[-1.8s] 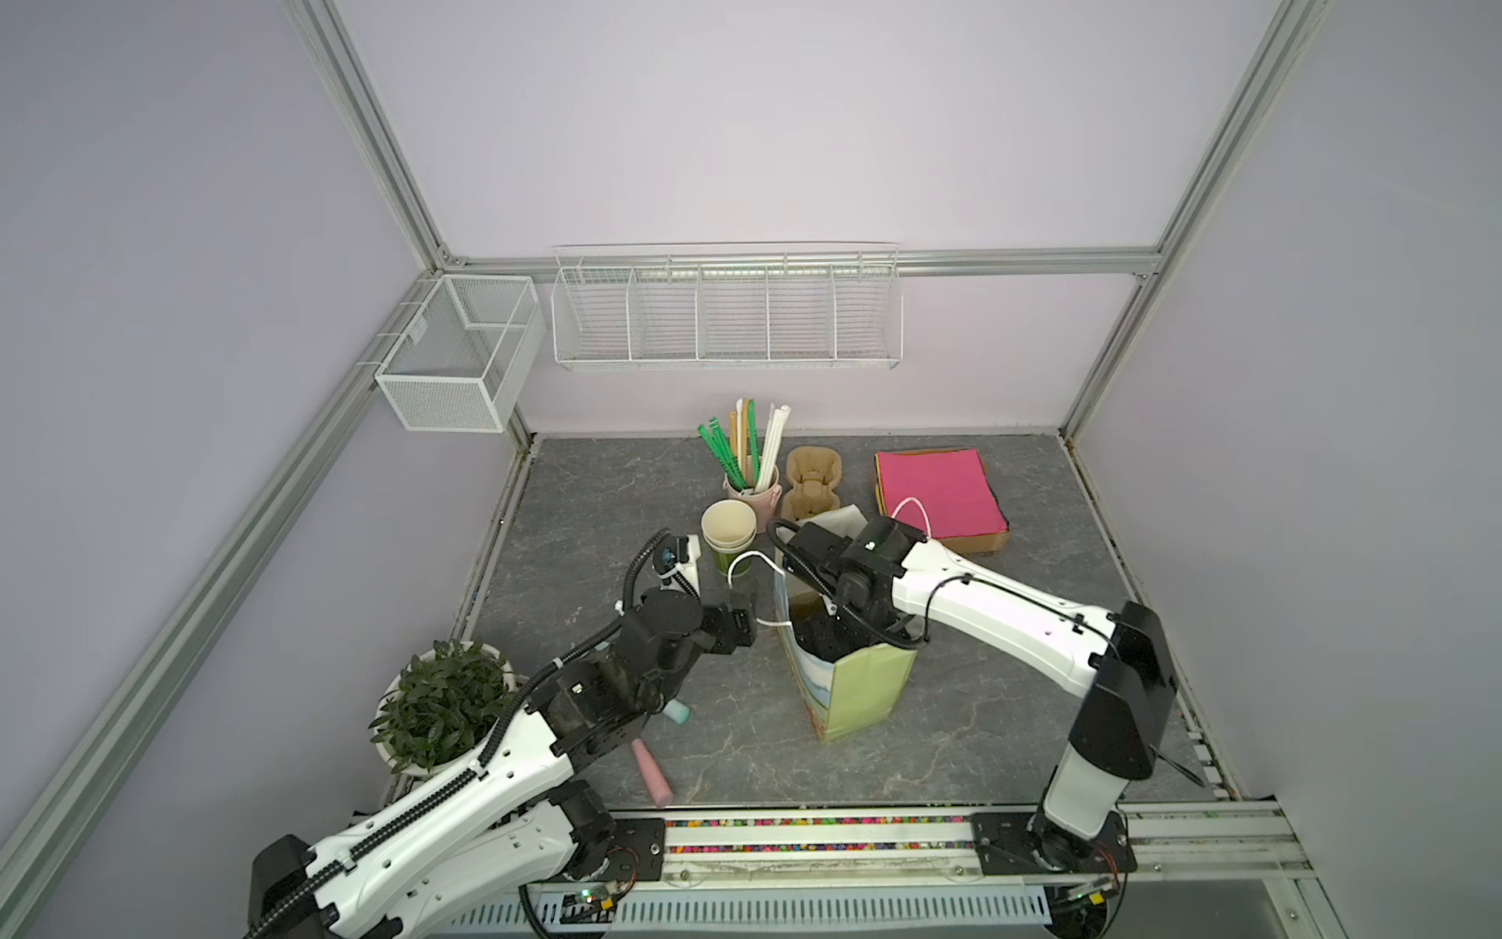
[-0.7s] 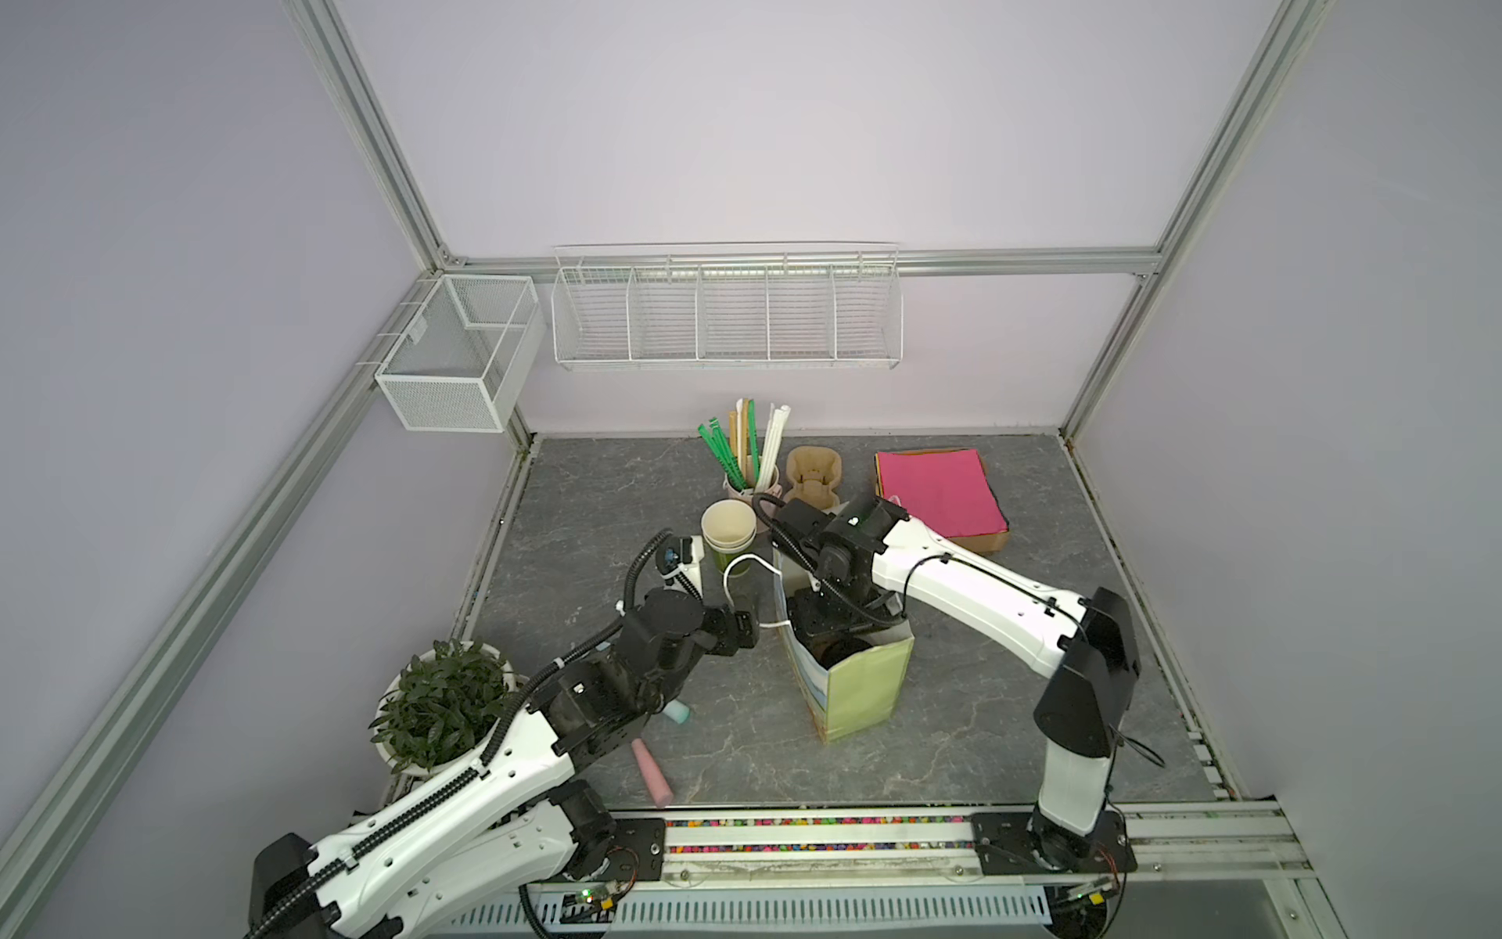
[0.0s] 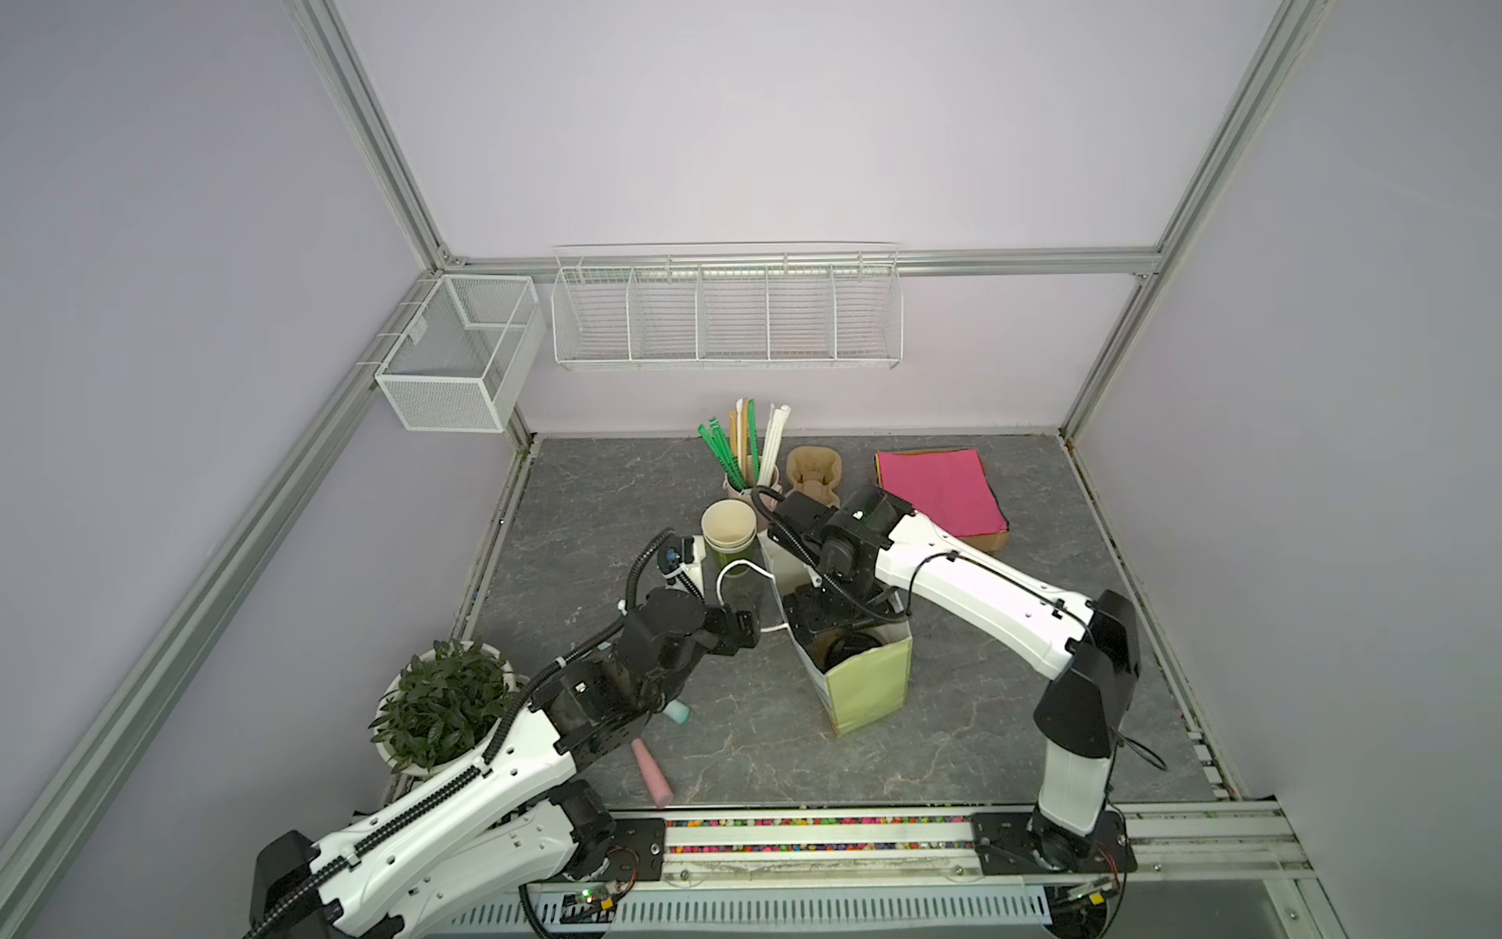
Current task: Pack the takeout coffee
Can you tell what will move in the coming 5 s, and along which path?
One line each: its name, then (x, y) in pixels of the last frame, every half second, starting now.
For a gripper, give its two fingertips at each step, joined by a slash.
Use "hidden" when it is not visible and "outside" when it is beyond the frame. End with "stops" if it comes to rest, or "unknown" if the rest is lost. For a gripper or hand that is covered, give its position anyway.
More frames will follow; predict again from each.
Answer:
robot's left gripper: (700, 584)/(760, 587) (701, 584)/(758, 587) (715, 586)/(757, 589) (747, 574)/(764, 575) (765, 565)/(768, 565) (769, 565)/(772, 565) (774, 563)/(777, 563) (778, 567)/(781, 567) (776, 572)/(779, 572) (778, 574)/(780, 574) (772, 586)/(774, 586)
robot's right gripper: (804, 642)/(860, 626) (807, 646)/(862, 628) (807, 650)/(860, 628) (805, 645)/(856, 621) (804, 644)/(854, 620) (802, 641)/(851, 615) (800, 640)/(848, 613) (795, 633)/(843, 605) (794, 650)/(840, 619) (791, 644)/(836, 612) (790, 634)/(835, 599)

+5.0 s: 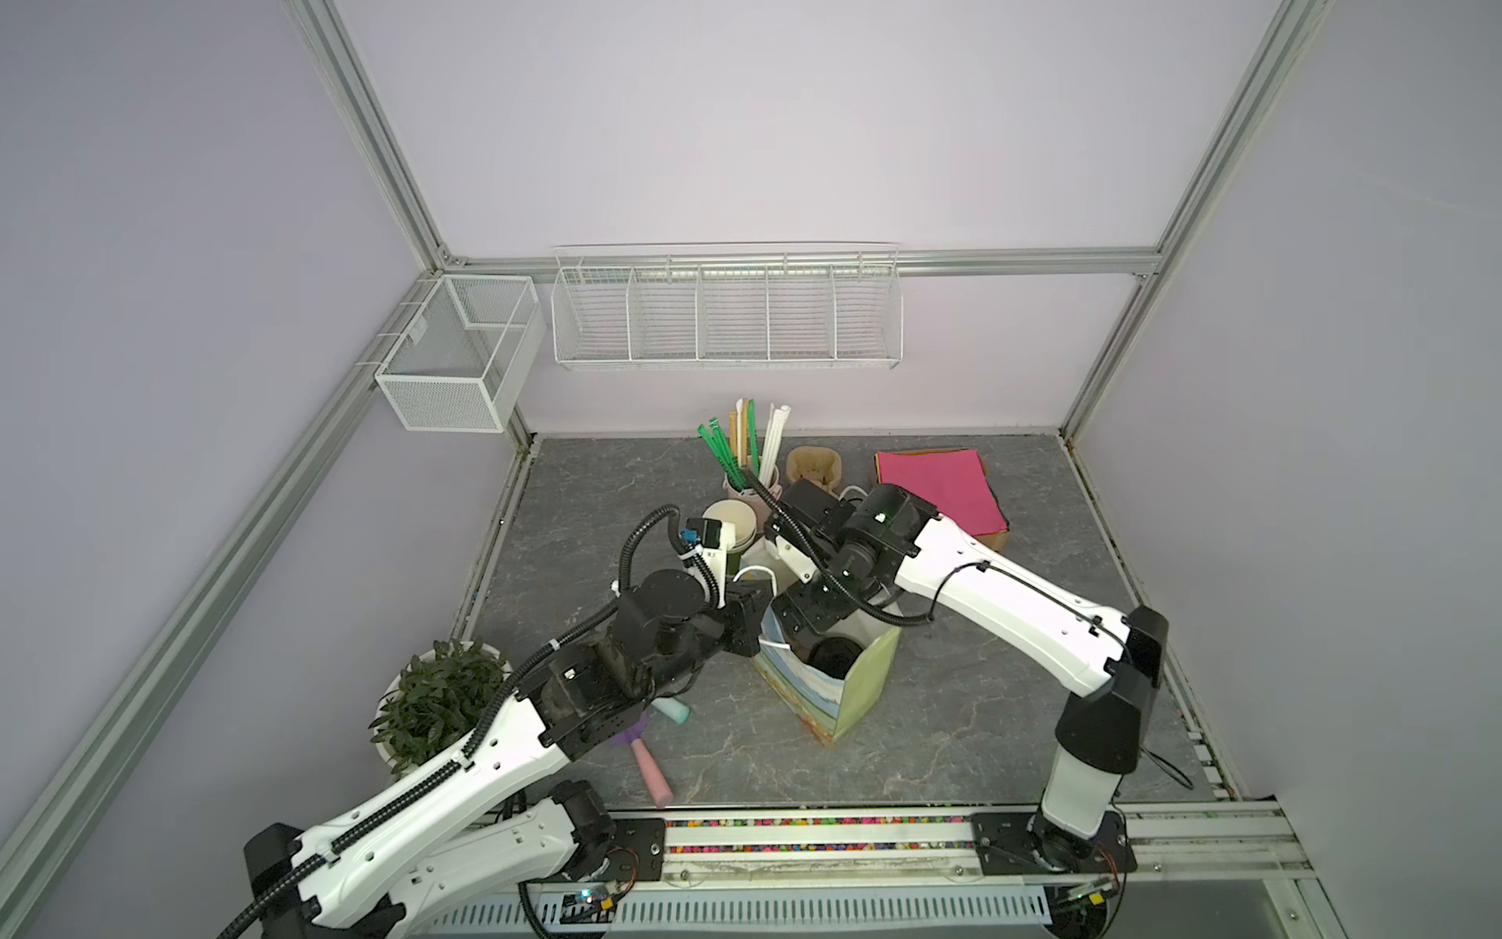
robot's left gripper: (771, 586)/(774, 586) (773, 586)/(776, 587) (769, 579)/(780, 581) (741, 548)/(785, 558) (667, 464)/(724, 459) (669, 433)/(697, 422) (703, 425)/(716, 418) (693, 430)/(713, 422) (699, 424)/(707, 420) (703, 425)/(705, 424) (689, 384)/(692, 383)
robot's right gripper: (790, 633)/(835, 598) (793, 620)/(838, 582) (823, 590)/(868, 546) (868, 571)/(915, 534) (913, 554)/(965, 522) (910, 561)/(962, 527) (902, 568)/(952, 532) (905, 573)/(954, 535) stops

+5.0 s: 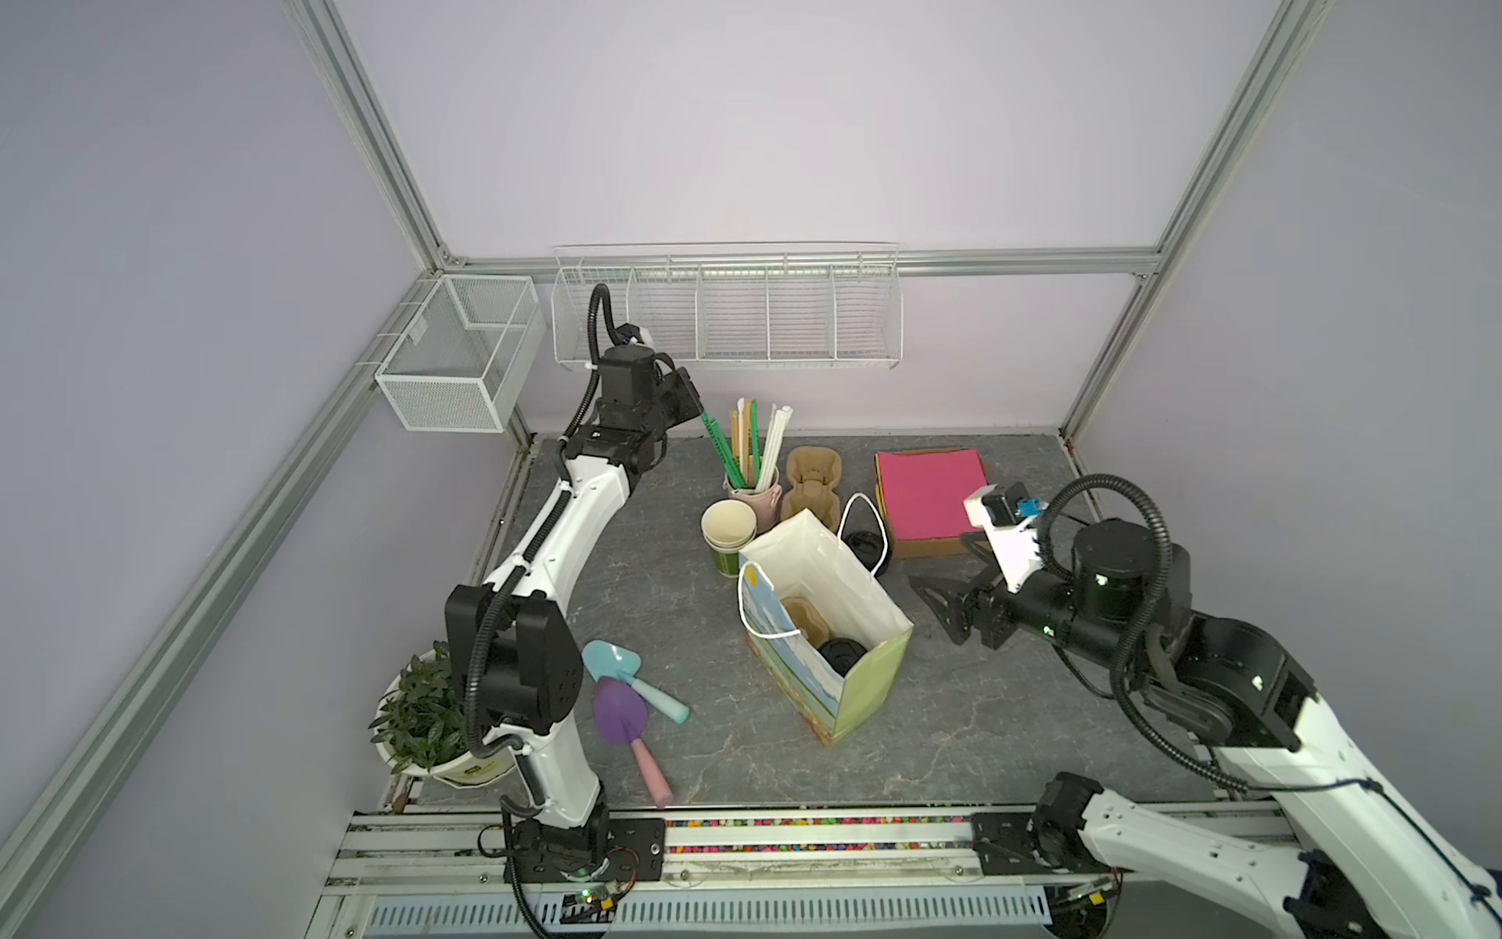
green wrapped straw: (721, 451) (699, 416) (747, 460) (785, 522) (796, 563) (800, 575) stops
robot's left gripper: (689, 385)/(692, 384) (670, 332)/(673, 331) (712, 373)/(715, 374) (777, 451)/(780, 451) (784, 488)/(799, 490) (740, 464)/(787, 472) (670, 493)/(733, 503) (664, 499)/(726, 510) stops
robot's right gripper: (910, 579)/(958, 540) (907, 549)/(962, 522) (948, 509)/(1007, 508) (936, 512)/(989, 515) (940, 499)/(991, 512) (933, 490)/(983, 507) (911, 493)/(958, 506) (915, 505)/(942, 512) (921, 507)/(932, 509) (930, 499)/(933, 500) (953, 491)/(955, 491)

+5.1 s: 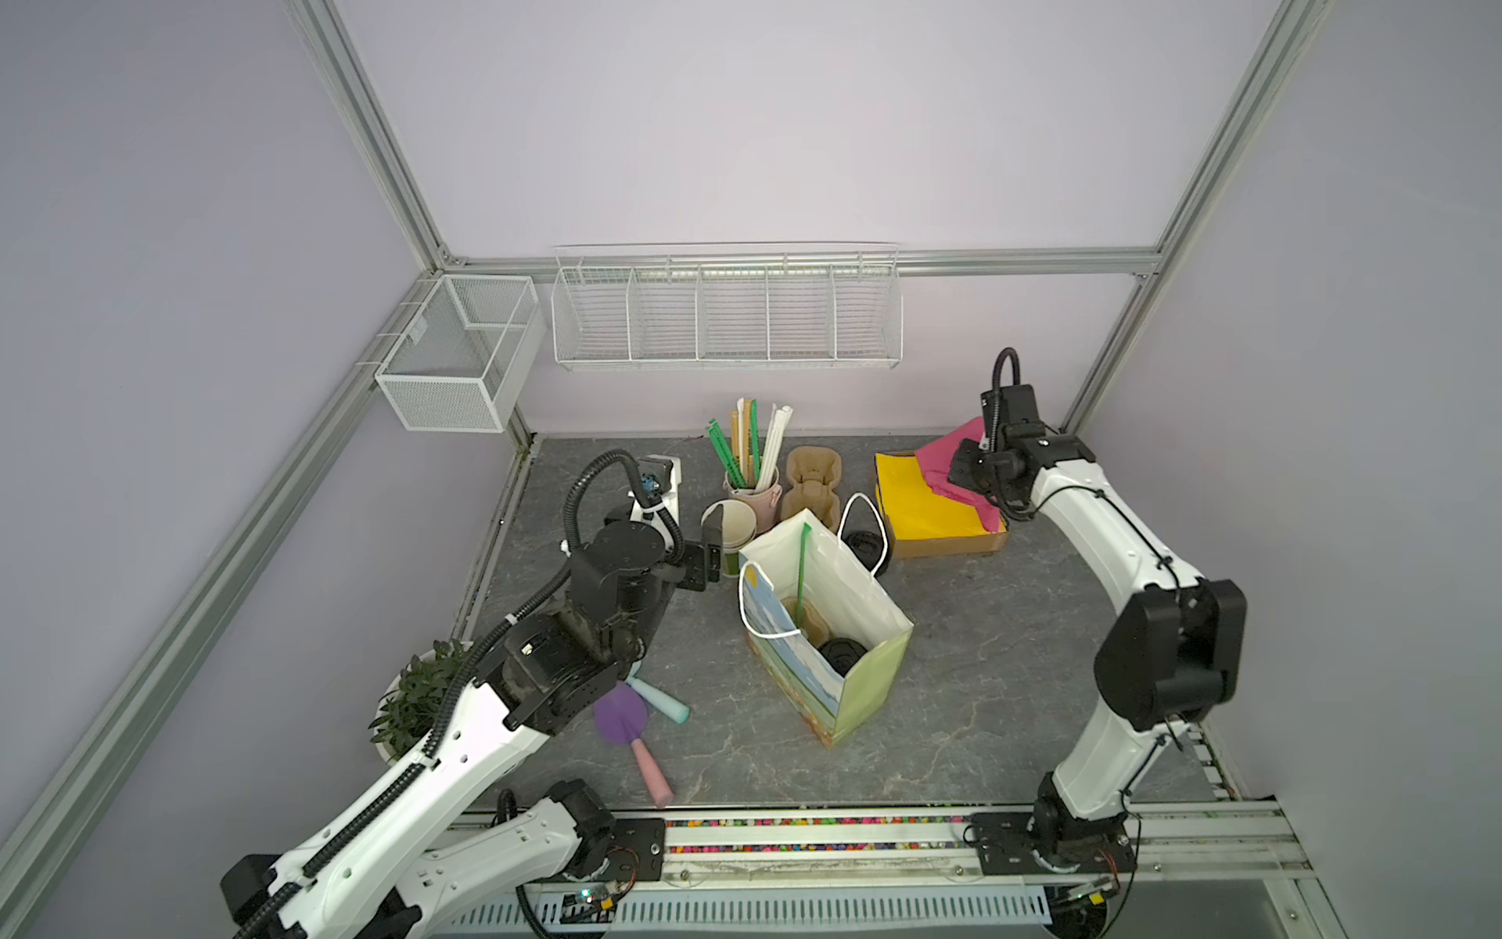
pink napkin: (962, 472) (894, 508) (825, 544) (803, 567) (806, 582) (811, 600) stops
robot's left gripper: (656, 500)/(720, 510) (650, 498)/(714, 507) (643, 498)/(708, 506) (642, 500)/(707, 507) (647, 501)/(711, 509) (647, 501)/(711, 510) (648, 501)/(711, 510) (648, 501)/(713, 509) (555, 503)/(629, 476) (535, 548)/(598, 520) (538, 574)/(596, 550)
robot's right gripper: (965, 474)/(967, 474) (977, 455)/(979, 455) (861, 546)/(862, 544) (831, 591)/(833, 590) (830, 583)/(853, 577) (786, 545)/(795, 542) (781, 555)/(787, 554) (791, 508)/(839, 484) (998, 482)/(1062, 491) (1007, 557)/(1066, 567) (1004, 561)/(1058, 570)

